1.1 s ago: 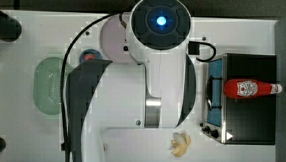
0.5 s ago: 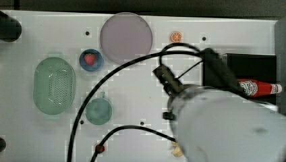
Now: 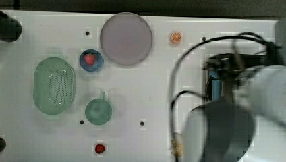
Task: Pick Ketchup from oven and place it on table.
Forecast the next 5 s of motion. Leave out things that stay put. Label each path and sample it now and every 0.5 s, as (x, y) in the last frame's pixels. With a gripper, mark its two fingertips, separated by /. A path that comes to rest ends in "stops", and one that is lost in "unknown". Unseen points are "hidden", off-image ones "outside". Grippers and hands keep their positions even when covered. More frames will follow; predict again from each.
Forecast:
red ketchup bottle: hidden hidden (251, 89) (251, 89) (251, 89) (254, 85) (258, 81) hidden hidden hidden (163, 82)
gripper: (227, 99)/(214, 69) (270, 112)/(265, 84) (266, 105)/(265, 79) (253, 97)/(253, 74) (247, 96)/(247, 77) (253, 92)/(253, 76) (254, 91)/(251, 72) (191, 76)/(179, 58) (146, 85)/(133, 71) (157, 97)/(148, 86) (158, 98)/(149, 87)

